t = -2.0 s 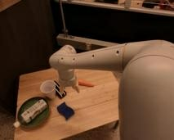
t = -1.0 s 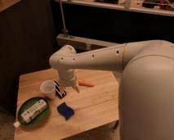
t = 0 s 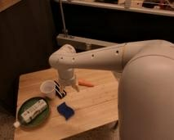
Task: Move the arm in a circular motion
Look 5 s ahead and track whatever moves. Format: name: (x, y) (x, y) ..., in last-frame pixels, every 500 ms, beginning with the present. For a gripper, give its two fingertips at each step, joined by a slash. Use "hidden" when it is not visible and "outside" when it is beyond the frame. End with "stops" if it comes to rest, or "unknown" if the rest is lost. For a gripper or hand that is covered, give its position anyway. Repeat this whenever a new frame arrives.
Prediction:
robot's right gripper: (61, 92)/(78, 90) (68, 78)/(84, 77) (87, 67)/(103, 67) (106, 71)/(122, 73) (107, 86)/(125, 90) (85, 96)/(104, 99) (62, 93)/(81, 91) (61, 80)/(78, 78) (78, 70)/(94, 69) (99, 71)/(115, 72) (114, 82)/(131, 87)

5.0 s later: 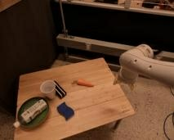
robot's right gripper: (114, 82)/(131, 87) (108, 95)/(127, 99) (85, 101)/(104, 101) (63, 96)/(81, 92) (61, 80)/(77, 76) (79, 67)/(94, 65) (99, 68)/(115, 69) (113, 84)/(130, 91) (109, 97)/(127, 103) (87, 102)/(105, 103) (63, 100)/(81, 96)

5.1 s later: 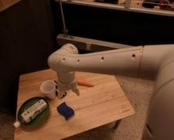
robot's right gripper: (59, 98)/(77, 93) (59, 82)/(76, 78) (78, 67)/(94, 66) (98, 67)/(114, 69) (111, 81)/(128, 85) (104, 94)/(123, 97) (77, 106)/(96, 105) (53, 108)/(72, 103) (50, 96)/(68, 91) (67, 80)/(83, 77) (90, 72)/(106, 73)

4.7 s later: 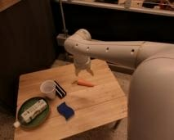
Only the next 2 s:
robot's right gripper: (76, 75)/(92, 74) (98, 72)/(114, 75) (112, 81)/(129, 86) (103, 94)/(120, 97) (77, 106)/(96, 106)

